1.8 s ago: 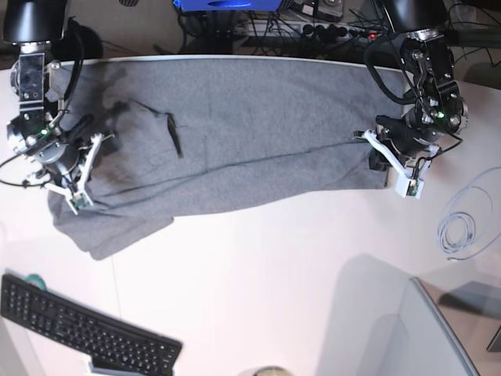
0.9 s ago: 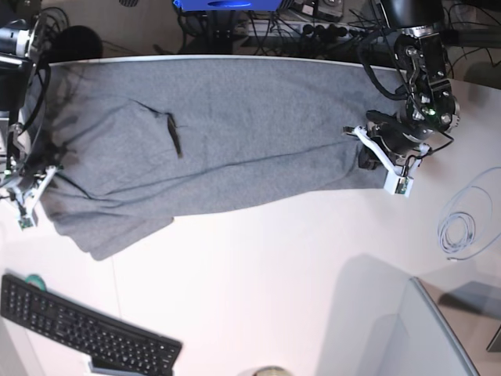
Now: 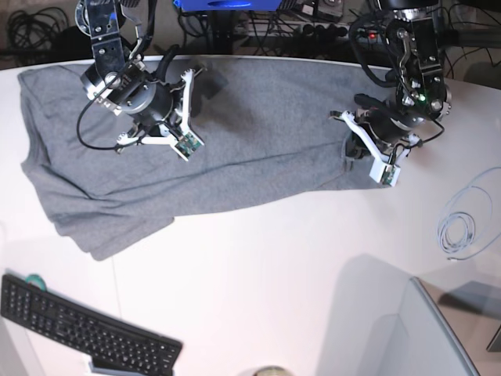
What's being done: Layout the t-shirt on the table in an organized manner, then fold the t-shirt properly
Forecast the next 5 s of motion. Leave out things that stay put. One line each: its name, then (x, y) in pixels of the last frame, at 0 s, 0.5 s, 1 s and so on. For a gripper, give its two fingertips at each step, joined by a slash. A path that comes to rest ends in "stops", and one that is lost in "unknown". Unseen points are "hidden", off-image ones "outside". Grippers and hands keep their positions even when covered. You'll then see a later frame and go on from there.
grey t-shirt: (197, 139) (197, 139) (198, 142) (206, 142) (212, 142) (215, 141) stops
robot's left gripper: (350, 155)/(349, 154) (348, 144)/(347, 143) (350, 148)/(349, 147) (364, 149)/(363, 149) (375, 150)/(374, 149) (378, 162)/(377, 162) (378, 162)/(377, 161) (378, 162)/(377, 161) (378, 162)/(377, 161) (378, 162)/(377, 161) (398, 176)/(397, 176)
robot's right gripper: (188, 135)/(187, 136) (186, 135)/(186, 135) (107, 202)/(107, 202) (65, 246)/(48, 247) (88, 263)/(59, 262) (99, 265)/(71, 264) (97, 257)/(69, 255) (102, 242)/(86, 241) (94, 251)/(82, 250) (90, 251)/(89, 251) (84, 257)/(83, 257)

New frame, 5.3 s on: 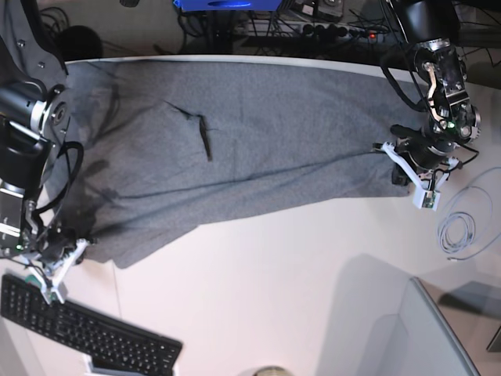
grey t-shirt: (218, 142) (219, 142) (219, 141) (222, 139) (224, 136) (225, 133) (226, 132) (226, 131) stops
robot's left gripper: (396, 182)/(395, 181) (401, 191)/(400, 191) (401, 189)/(400, 189) (397, 192)/(396, 192) (405, 186)/(404, 186) (411, 191)/(410, 191) (413, 187)/(412, 187) (416, 188)/(415, 187) (414, 186)/(413, 186) (414, 164)/(413, 164) (410, 161)/(408, 161)
robot's right gripper: (79, 263)/(78, 263) (79, 270)/(78, 270) (77, 236)/(76, 236) (56, 210)/(55, 210) (61, 182)/(60, 183) (64, 170)/(63, 170) (63, 151)/(62, 151) (64, 143)/(63, 144) (72, 136)/(71, 136) (78, 133)/(77, 133) (77, 135)/(76, 135)

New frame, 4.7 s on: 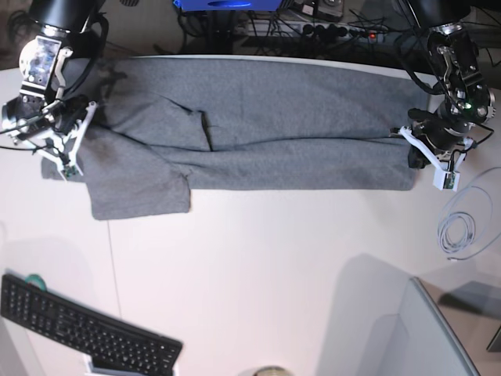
robot's left gripper: (414, 165)/(413, 165) (402, 158)/(401, 158) (412, 159)/(399, 158) (481, 164)/(449, 167) outside/(481, 118) outside/(478, 118) (499, 105)/(471, 112) (478, 124)/(447, 126) (481, 130)/(450, 132) (482, 130)/(457, 132) (456, 136)/(456, 136)
robot's right gripper: (77, 134)/(76, 134) (77, 134)/(76, 135) (78, 136)/(49, 145) (112, 221)/(84, 226) (120, 221)/(94, 221) (98, 217)/(96, 217) (84, 178)/(82, 178) (75, 134)/(73, 135) (85, 106)/(83, 107) (89, 131)/(64, 137) (97, 125)/(96, 125)

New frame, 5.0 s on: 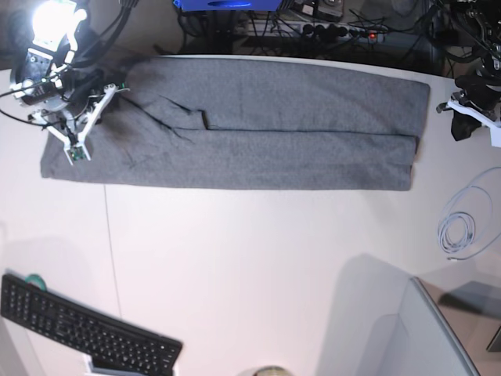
grey t-shirt: (231, 125) (231, 125) (236, 125) (241, 125) (250, 126) (252, 129) (230, 128) (221, 128) (218, 127) (216, 127) (213, 127)
robot's left gripper: (456, 136)/(456, 136) (450, 142)/(422, 151) (421, 151)/(396, 161) (412, 147)/(399, 154) (431, 156)/(429, 157) (421, 169)/(419, 170) (342, 159)/(339, 159) (303, 154)/(300, 154) (287, 157)/(284, 157) (272, 153)/(269, 153) (263, 157)/(260, 157)
robot's right gripper: (97, 125)/(96, 125) (101, 122)/(100, 122) (102, 121)/(101, 121) (102, 121)/(101, 121) (97, 128)/(96, 128) (95, 130)/(95, 130) (94, 132)/(93, 132) (93, 133)/(93, 133) stops

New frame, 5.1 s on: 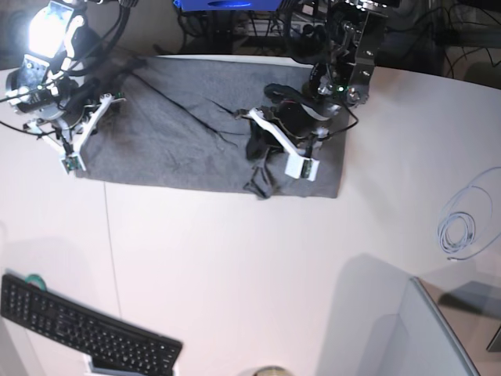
robot's left gripper: (253, 156)/(250, 155) (250, 158)/(247, 158) (252, 157)/(248, 156) (244, 150)/(215, 139) (215, 148)/(189, 132) (295, 151)/(295, 151) (247, 121)/(247, 121) (209, 97)/(209, 97) (268, 142)/(267, 142) (217, 102)/(217, 102) (272, 115)/(272, 115)

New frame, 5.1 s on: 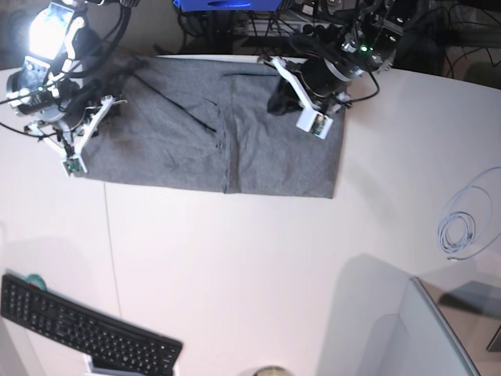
robot's left gripper: (270, 109)/(270, 109) (291, 83)/(291, 83) (360, 106)/(360, 106) (463, 87)/(463, 87) (466, 68)/(466, 68) (467, 69)/(467, 69) (464, 70)/(464, 70) (464, 70)/(464, 70) (470, 74)/(470, 74) stops
robot's right gripper: (94, 138)/(93, 138) (112, 140)/(112, 140) (154, 158)/(153, 158) (241, 195)/(211, 214) (246, 184)/(224, 195) (231, 184)/(229, 184) (220, 179)/(218, 180) (214, 184)/(183, 193) (222, 101)/(192, 117) (228, 78)/(200, 92) (233, 83)/(217, 92)

